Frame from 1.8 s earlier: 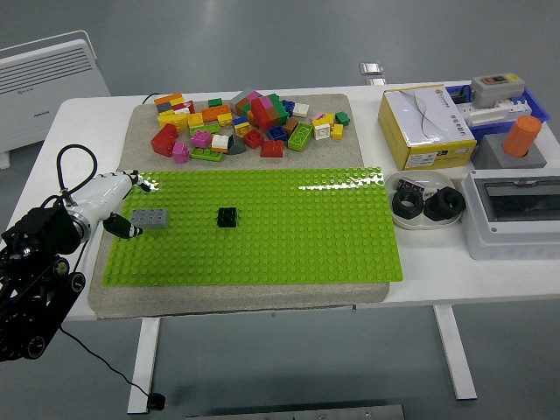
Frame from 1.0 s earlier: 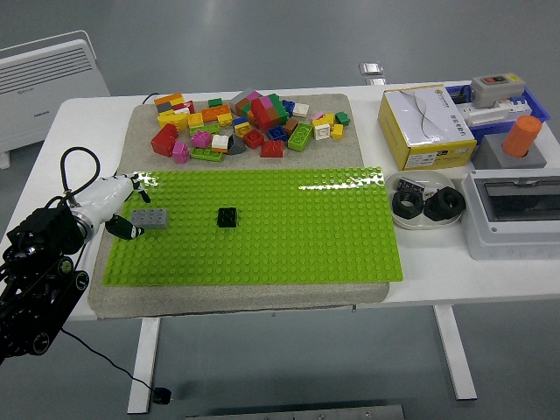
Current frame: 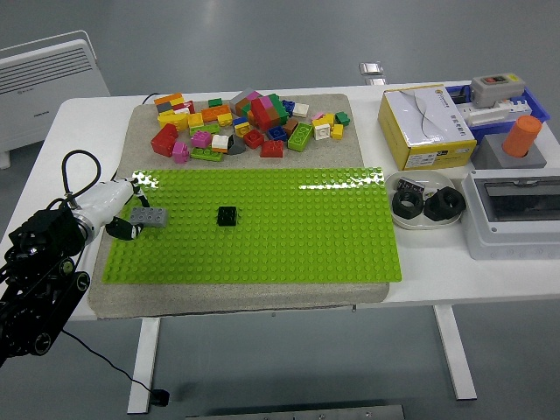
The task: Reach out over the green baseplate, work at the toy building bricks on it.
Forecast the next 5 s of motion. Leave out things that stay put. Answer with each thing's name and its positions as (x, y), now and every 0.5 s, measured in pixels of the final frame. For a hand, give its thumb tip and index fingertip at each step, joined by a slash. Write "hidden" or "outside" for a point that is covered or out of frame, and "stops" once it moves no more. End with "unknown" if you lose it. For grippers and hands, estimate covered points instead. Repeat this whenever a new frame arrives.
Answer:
red square brick: (168, 147) (168, 147) (168, 147) (166, 146) (133, 81) (115, 45) (121, 80) (128, 119) (134, 164) (134, 156) (132, 153)
red long brick: (164, 138) (164, 138) (164, 138) (161, 137) (156, 112) stops
orange, yellow and red brick cluster: (174, 110) (174, 110) (174, 110) (176, 110) (188, 87) hidden hidden hidden hidden hidden hidden
white and black robot hand: (142, 226)/(147, 207) (141, 227)/(145, 207) (142, 228)/(145, 208) (138, 230)/(143, 210) (141, 226)/(146, 207) (143, 222)/(149, 202) (147, 218)/(155, 200) (150, 217)/(160, 197) (144, 229)/(155, 194) (143, 227)/(149, 206) (143, 226)/(149, 208)
human hand on the left: outside (21, 37)/(17, 45) (143, 99)/(139, 122) (174, 137)/(161, 154) (141, 74)/(127, 89) (115, 39)/(121, 63) (125, 74)/(121, 93) (134, 112)/(123, 128) (136, 154)/(129, 173) (134, 146)/(129, 165) (132, 144)/(127, 163)
human hand on the right: outside outside (138, 12)/(145, 21) outside (293, 24)/(297, 31) (279, 34)/(282, 39) (278, 17)/(283, 22) (277, 3)/(283, 8) outside outside outside

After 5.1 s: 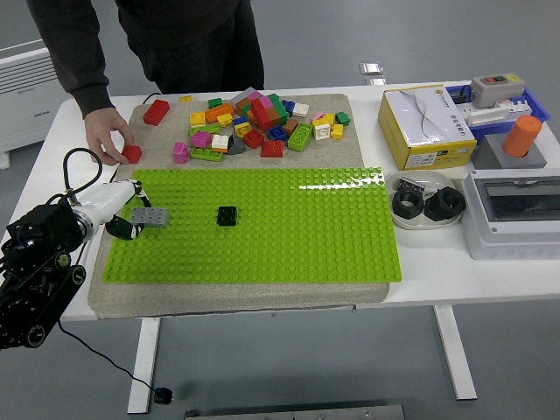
gray long brick: (150, 217) (148, 217) (144, 220) (146, 214) (148, 213) (154, 210) (165, 208) (189, 214) (201, 215) stops
red square brick: (131, 153) (121, 150) (114, 153) (113, 153) (112, 156) (111, 159) (104, 173) (133, 209) hidden hidden hidden
white and black robot hand: (143, 226)/(149, 207) (143, 228)/(146, 208) (140, 233)/(144, 212) (140, 225)/(145, 205) (142, 224)/(147, 204) (149, 221)/(153, 200) (161, 220)/(164, 199) (185, 226)/(188, 206) (195, 227)/(200, 207) stops
human hand on the left: (132, 144)/(127, 163) (122, 140)/(115, 158) (117, 144)/(106, 162) (117, 144)/(105, 162) (115, 146)/(103, 164) (115, 149)/(102, 167) (110, 166)/(93, 178) (120, 183)/(109, 201) (42, 24)/(26, 24) (160, 9)/(143, 22) outside
human hand on the right: outside outside outside outside outside outside outside outside (281, 6)/(286, 8) (248, 41)/(254, 47) outside

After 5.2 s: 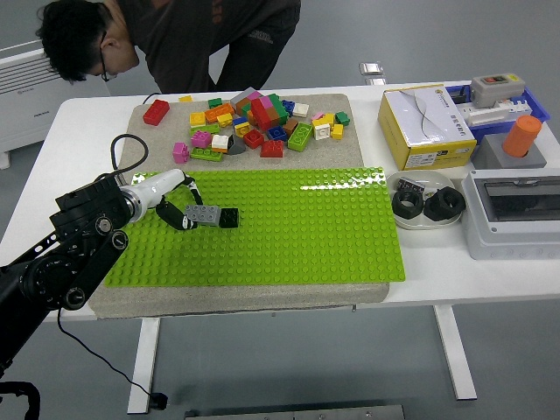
orange, yellow and red brick cluster: hidden hidden (69, 87) hidden (15, 86) (65, 107) (90, 122) stops
white and black robot hand: (196, 225)/(201, 206) (197, 224)/(203, 204) (198, 225)/(205, 205) (199, 224)/(207, 206) (201, 226)/(208, 204) (206, 232)/(211, 195) (217, 231)/(216, 191) (241, 217)/(221, 197) (227, 223)/(206, 208) stops
human hand on the left: outside outside (79, 81)/(66, 94) outside (16, 72)/(10, 93) (53, 96)/(46, 115) (47, 101)/(46, 114) outside outside outside outside
human hand on the right: outside outside outside outside (24, 73)/(29, 89) (87, 92)/(94, 104) (84, 86)/(87, 94) (41, 82)/(51, 81) outside outside outside

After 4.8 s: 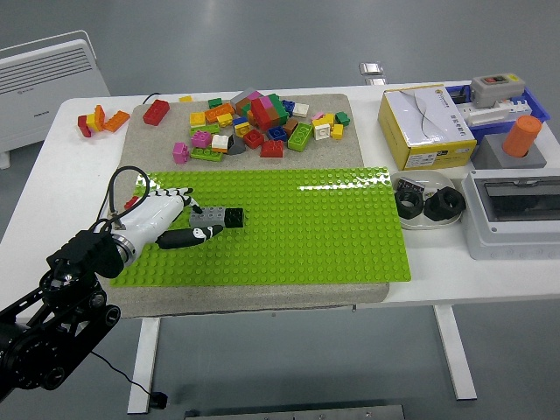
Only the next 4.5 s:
white and black robot hand: (222, 228)/(201, 213) (227, 224)/(206, 211) (230, 229)/(208, 215) (229, 232)/(209, 218) (230, 221)/(208, 208) (220, 186)/(199, 162) (171, 155)/(165, 111) (141, 136)/(137, 87) (144, 158)/(153, 114) (144, 183)/(159, 145)

